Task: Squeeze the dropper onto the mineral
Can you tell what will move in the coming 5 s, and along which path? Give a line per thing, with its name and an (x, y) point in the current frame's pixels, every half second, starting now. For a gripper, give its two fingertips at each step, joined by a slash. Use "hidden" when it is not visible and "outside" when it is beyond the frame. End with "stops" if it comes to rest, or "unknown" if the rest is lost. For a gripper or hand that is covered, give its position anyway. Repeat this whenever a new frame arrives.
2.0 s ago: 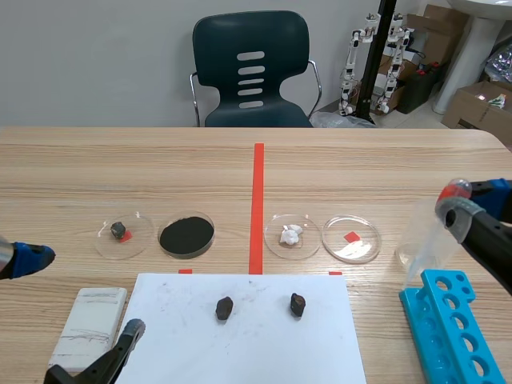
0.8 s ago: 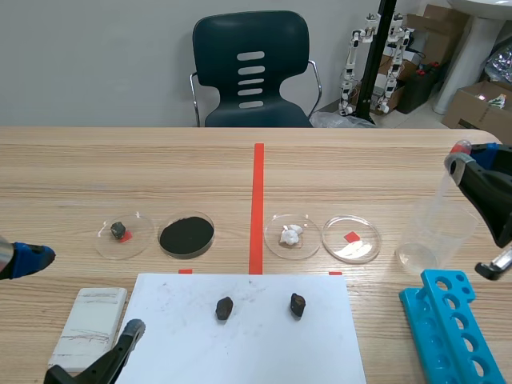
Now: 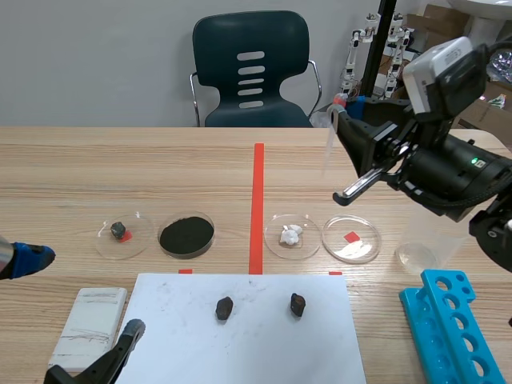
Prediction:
clear plastic dropper with red band: (331, 132) (297, 174) (300, 178) stops
right gripper: (340, 102)/(331, 111) (303, 148)/(294, 155) (307, 151)/(298, 158) stops

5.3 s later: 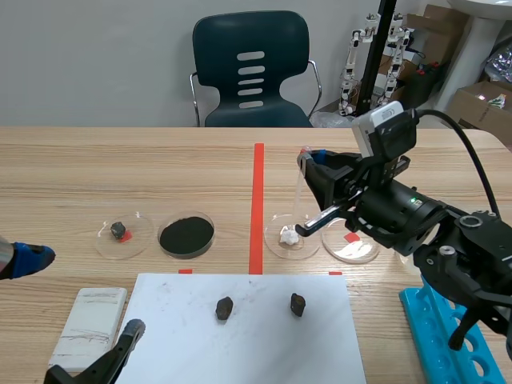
clear plastic dropper with red band: (300, 182) (300, 182) (300, 182) (300, 182) (318, 194) (366, 224) (414, 255) (434, 270) (434, 273) stops
right gripper: (306, 154)/(301, 159) (306, 154)/(301, 159) (306, 154)/(301, 159) (306, 154)/(300, 159) (329, 165)/(321, 171) (387, 192)/(375, 202) (445, 218)/(429, 232) (470, 231)/(452, 246) (472, 233)/(453, 248) stops

